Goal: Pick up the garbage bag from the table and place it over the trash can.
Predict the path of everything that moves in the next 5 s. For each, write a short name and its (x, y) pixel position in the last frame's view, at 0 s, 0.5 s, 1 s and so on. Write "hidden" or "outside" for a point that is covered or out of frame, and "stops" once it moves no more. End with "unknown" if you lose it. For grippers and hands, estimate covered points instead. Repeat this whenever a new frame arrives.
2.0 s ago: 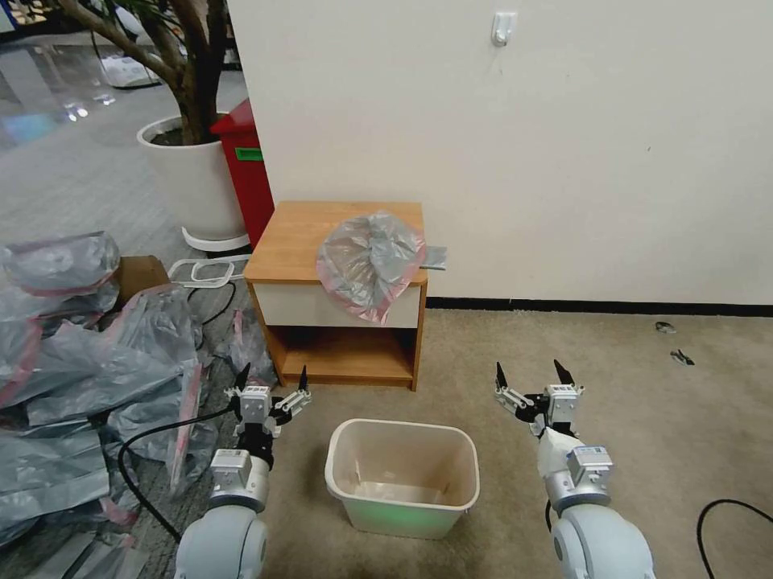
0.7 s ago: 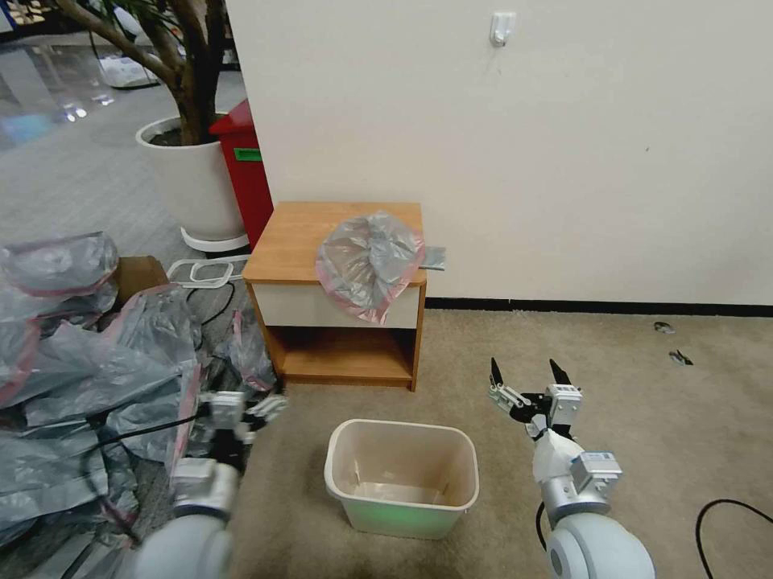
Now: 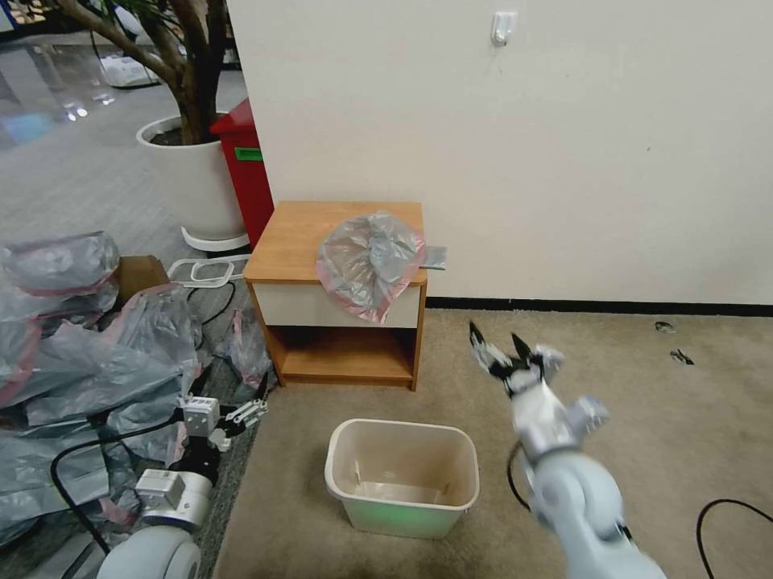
gray garbage bag: (373, 267) (373, 267) (373, 267) (373, 267) (376, 264) (373, 266) (368, 288) (355, 361) (342, 469) (341, 486) (344, 486)
robot's left gripper: (235, 379) (223, 383) (218, 394) (216, 398) (218, 402) (222, 405) (223, 406) (222, 407) (221, 410) (229, 409) (281, 423)
robot's right gripper: (497, 336) (455, 294) (440, 280) (437, 268) (437, 267) (436, 264) (437, 270) (426, 338) (416, 438) (418, 443) (443, 438)

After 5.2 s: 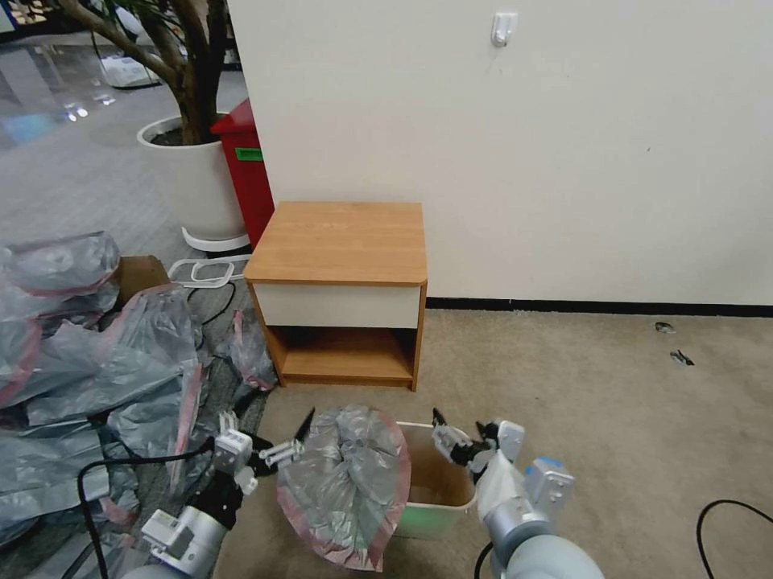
gray garbage bag: (345, 486) (345, 486) (348, 486) (354, 485) (361, 484) (367, 482) (372, 480) (362, 481) (359, 458) (358, 436) (360, 437)
beige trash can: (402, 476) (402, 476) (402, 476) (403, 478) (403, 479) (403, 481) (402, 482) (397, 487) (396, 464) (396, 440) (400, 441)
robot's left gripper: (280, 404) (298, 446) (305, 455) (325, 458) (318, 452) (326, 459) (341, 464) (333, 462) (320, 417) (326, 408) (328, 408)
robot's right gripper: (462, 423) (483, 401) (488, 397) (498, 397) (495, 398) (501, 397) (501, 400) (497, 399) (409, 429) (401, 431) (396, 420)

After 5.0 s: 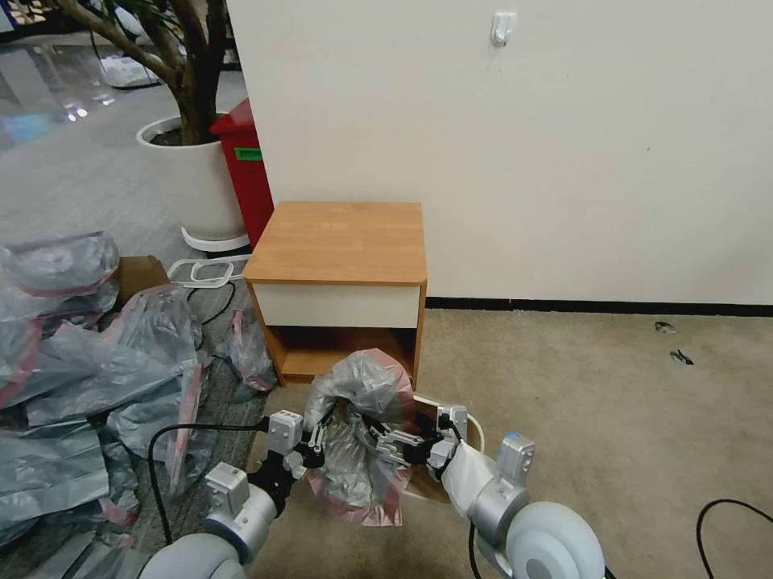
gray garbage bag: (360, 437) (360, 438) (356, 435) (350, 435) (365, 433) (376, 427) (382, 416) (378, 406) (370, 402) (368, 396) (374, 396)
beige trash can: (400, 441) (400, 440) (397, 435) (389, 432) (390, 433) (390, 432) (389, 427) (384, 413) (374, 403) stops
robot's left gripper: (328, 408) (329, 408) (326, 405) (318, 401) (320, 404) (321, 396) (316, 385) (312, 382) (302, 382) stops
robot's right gripper: (396, 420) (385, 419) (386, 418) (388, 420) (396, 398) (446, 365) (470, 362) (462, 367) (468, 363) (436, 419) (417, 430)

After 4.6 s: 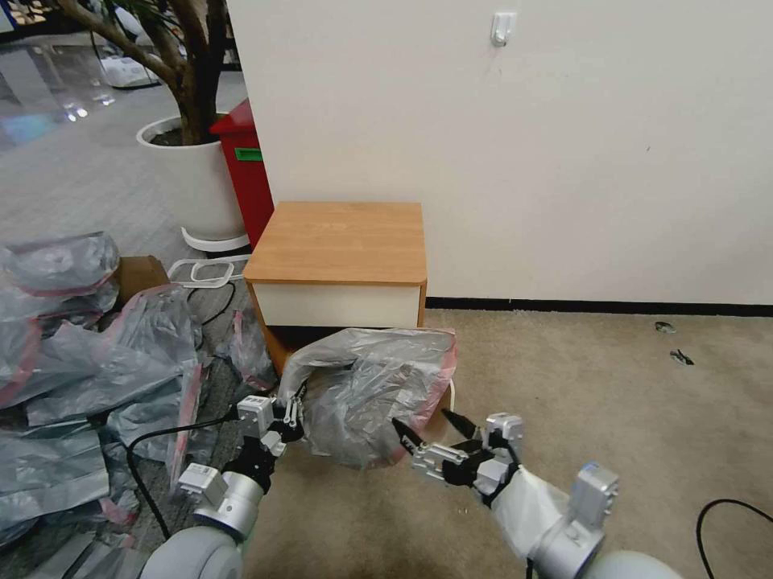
gray garbage bag: (368, 394) (376, 397) (374, 396) (373, 394) (370, 390) (342, 373) (353, 372) stops
beige trash can: (372, 397) (379, 399) (379, 398) (378, 397) (373, 393) (341, 375) (351, 374) (347, 376) (344, 379) (350, 379) (348, 374)
robot's left gripper: (301, 379) (307, 380) (307, 381) (304, 379) (295, 374) (266, 362) (277, 361) (277, 362) (272, 364) (277, 363) (280, 366)
robot's right gripper: (430, 425) (413, 428) (398, 420) (392, 415) (397, 414) (404, 414) (416, 413) (418, 409) (410, 421) (420, 421) (427, 418)

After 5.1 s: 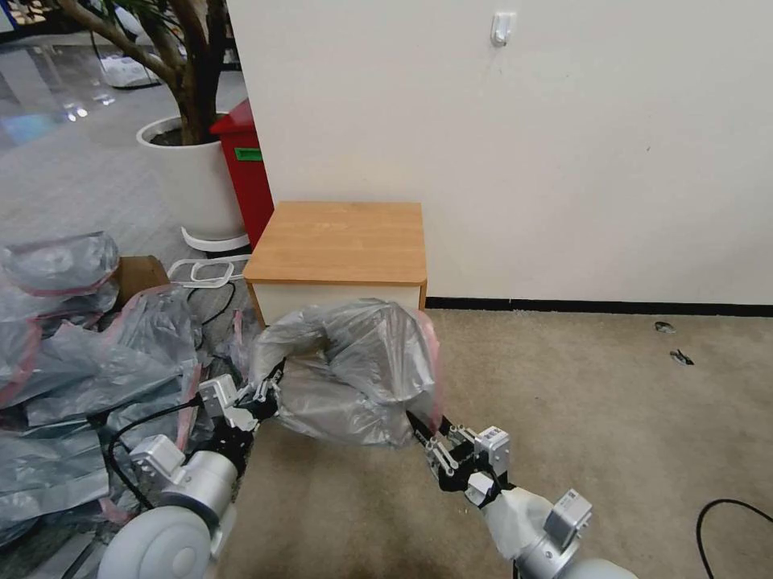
gray garbage bag: (348, 372) (331, 375) (342, 380) (349, 380) (356, 380) (363, 379) (373, 373) (379, 373) (386, 377) (374, 374) (357, 374)
beige trash can: (347, 373) (331, 376) (342, 380) (348, 380) (355, 379) (363, 379) (375, 380) (381, 381) (388, 386) (375, 381) (358, 380)
robot's left gripper: (277, 366) (264, 373) (277, 375) (284, 378) (283, 378) (298, 381) (308, 382) (315, 380) (322, 380) (311, 377) (292, 381)
robot's right gripper: (426, 421) (426, 416) (437, 357) (434, 355) (436, 356) (446, 345) (455, 334) (456, 332) (465, 339) (470, 338) (475, 336)

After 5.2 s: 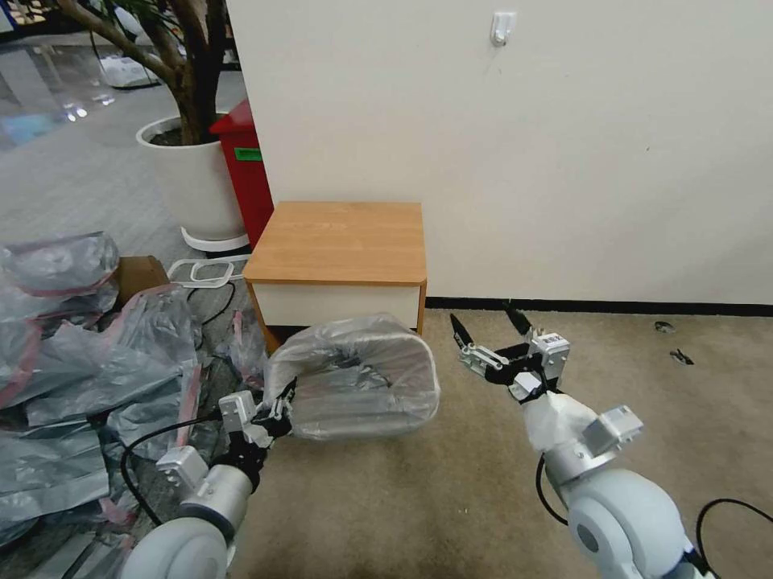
gray garbage bag: (353, 378) (368, 415) (393, 434) (429, 457) (452, 476) (447, 476) (416, 468) (400, 471) (395, 472) (395, 474) (396, 450)
beige trash can: (354, 384) (369, 419) (394, 439) (429, 461) (454, 479) (449, 478) (416, 472) (400, 476) (395, 478) (395, 479) (397, 463)
robot's left gripper: (289, 386) (302, 409) (327, 417) (353, 428) (383, 445) (378, 444) (353, 445) (335, 468) (332, 477) (327, 471) (323, 455)
robot's right gripper: (485, 320) (418, 357) (418, 424) (423, 435) (430, 448) (429, 451) (430, 445) (432, 423) (440, 392) (465, 407) (470, 407)

